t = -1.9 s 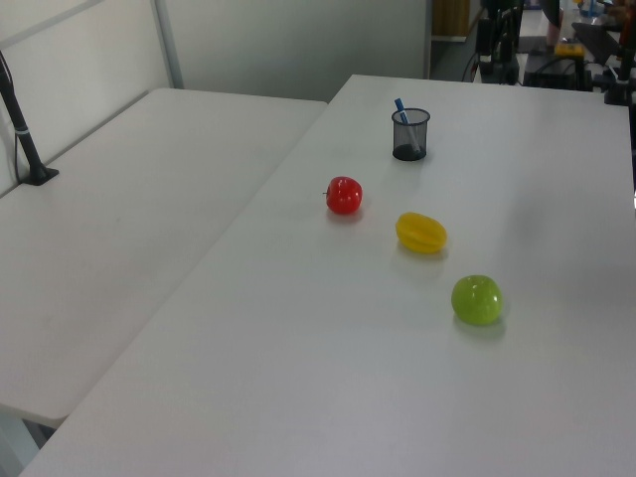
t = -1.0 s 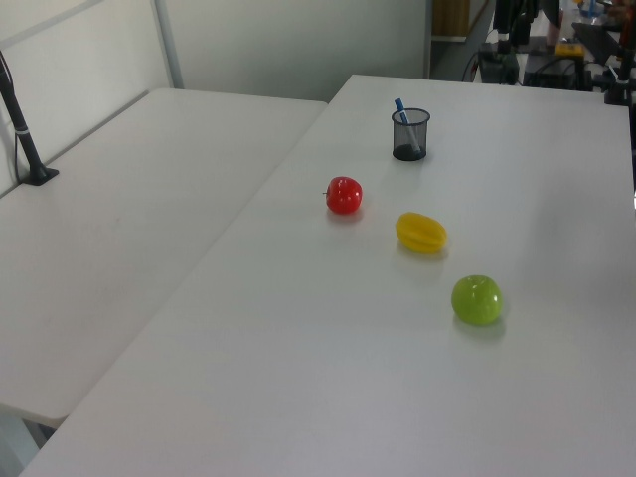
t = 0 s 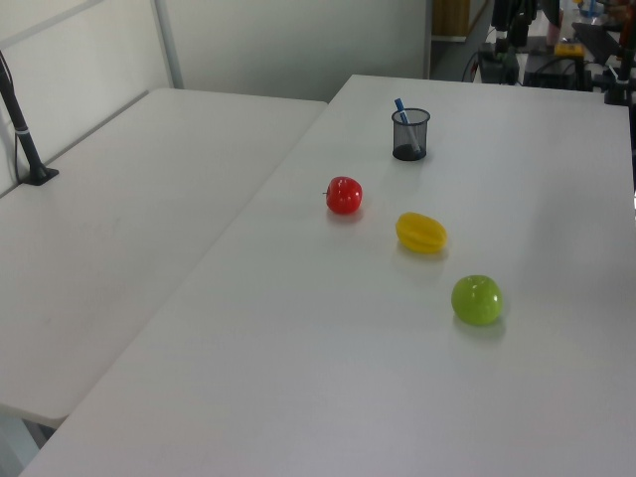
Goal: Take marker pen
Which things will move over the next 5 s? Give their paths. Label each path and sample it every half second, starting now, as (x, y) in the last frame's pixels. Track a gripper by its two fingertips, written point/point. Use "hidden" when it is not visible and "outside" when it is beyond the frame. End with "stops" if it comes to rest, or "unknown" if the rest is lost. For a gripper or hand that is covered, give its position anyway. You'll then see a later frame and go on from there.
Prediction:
gripper: (519, 45)/(501, 52) (519, 45)/(501, 52) (520, 46)/(502, 52) (521, 46)/(503, 53) (516, 52)/(499, 59) (499, 53)/(477, 59) (483, 46)/(458, 51) (470, 54)/(445, 59) (459, 64)/(432, 68) (439, 68)/(412, 73) (425, 88)/(399, 97)

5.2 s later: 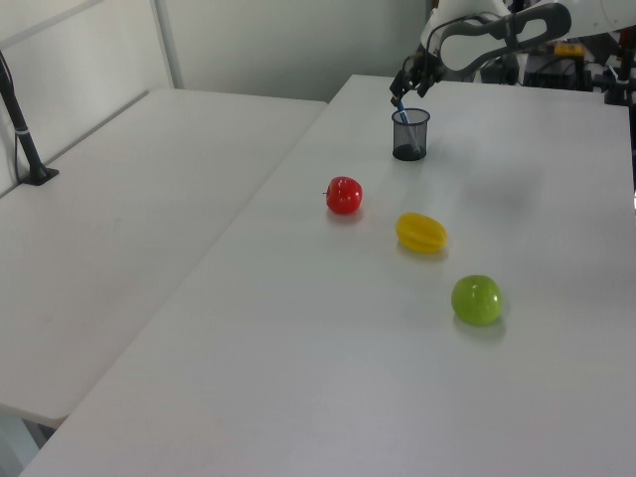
blue and white marker pen: (409, 126) (409, 126) (411, 127) (410, 119) (410, 78) (424, 58) (433, 83) (449, 127) (468, 173) (489, 213) (495, 236)
gripper: (420, 95)/(395, 103) (410, 98)/(395, 102) (405, 100)/(398, 102) (403, 93)/(398, 95) (407, 47)/(401, 48) (422, 22)/(416, 22) (424, 54)/(418, 54) (430, 95)/(425, 97) (438, 156)/(435, 159) (454, 197)/(451, 201) (459, 222)/(458, 226)

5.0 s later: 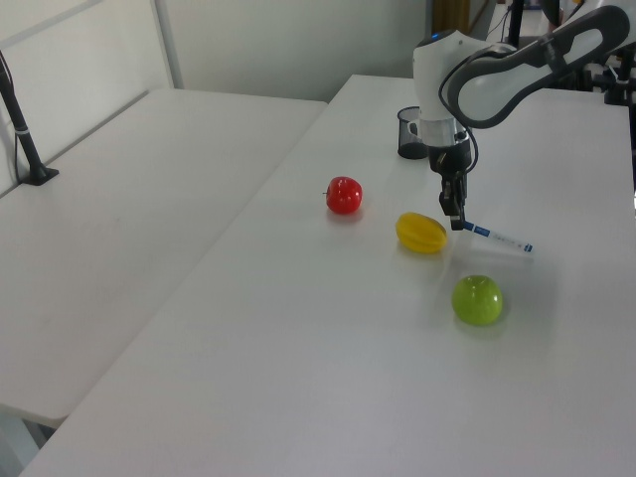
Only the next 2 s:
gripper: (460, 223)/(458, 227) (461, 221)/(457, 233) (457, 179)/(446, 198) (503, 93)/(488, 108) (523, 74)/(507, 87)

